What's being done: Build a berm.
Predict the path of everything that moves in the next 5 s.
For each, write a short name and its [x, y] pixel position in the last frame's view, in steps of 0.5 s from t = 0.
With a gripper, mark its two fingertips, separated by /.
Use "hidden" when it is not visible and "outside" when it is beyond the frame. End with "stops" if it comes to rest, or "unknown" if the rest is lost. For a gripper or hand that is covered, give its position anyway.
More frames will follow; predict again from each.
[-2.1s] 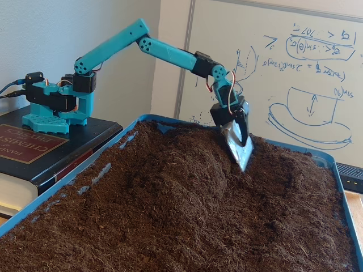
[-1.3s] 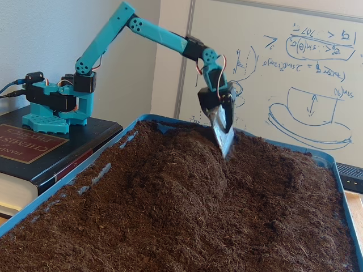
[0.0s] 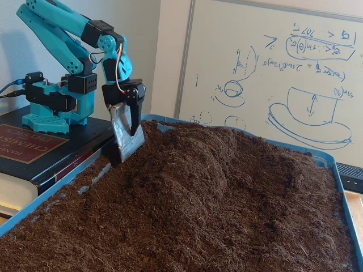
silver scoop blade: [126, 133] [129, 129] [125, 134] [135, 133] [139, 135] [149, 135] [155, 132] [166, 111] [164, 106] [154, 116] [162, 116]
robot gripper: [132, 136]/[126, 136] [136, 134]/[130, 134] [130, 138]/[125, 138] [140, 137]/[134, 137] [144, 141]/[138, 139] [155, 142]/[148, 141] [162, 141]/[155, 139] [175, 118]/[168, 119] [174, 111]/[167, 112] [163, 120]/[156, 120] [168, 119]/[163, 119]

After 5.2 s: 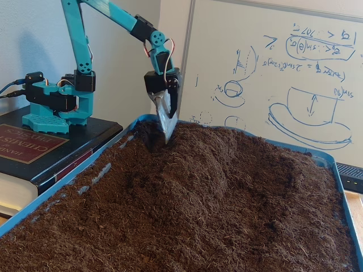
silver scoop blade: [165, 116] [172, 113] [180, 111] [179, 106] [149, 104] [128, 164] [131, 167] [137, 159] [143, 140] [135, 151] [127, 161]
robot gripper: [170, 119]/[165, 119] [178, 117]/[173, 117] [186, 115]/[180, 115] [186, 111]/[180, 111] [157, 111]/[150, 110] [134, 171]/[128, 168] [138, 174]/[131, 172] [144, 167]/[136, 165] [150, 146]/[142, 145] [141, 156]/[134, 155] [132, 166]/[126, 164]

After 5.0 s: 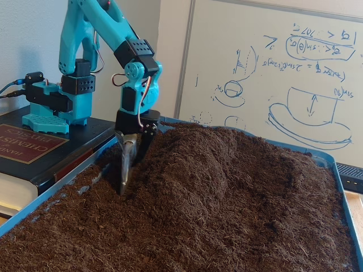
silver scoop blade: [127, 161] [141, 159] [156, 138] [177, 110] [177, 105] [162, 108] [154, 109] [149, 113] [140, 126] [131, 130] [121, 135]
robot gripper: [132, 166]/[126, 164] [147, 166]/[140, 164] [163, 144]/[156, 143] [184, 116]/[178, 115] [184, 111]/[178, 110] [170, 113]/[164, 113] [161, 113]/[156, 113] [157, 115]/[152, 117] [149, 129]/[143, 130] [138, 134]/[132, 134] [127, 138]/[122, 138]

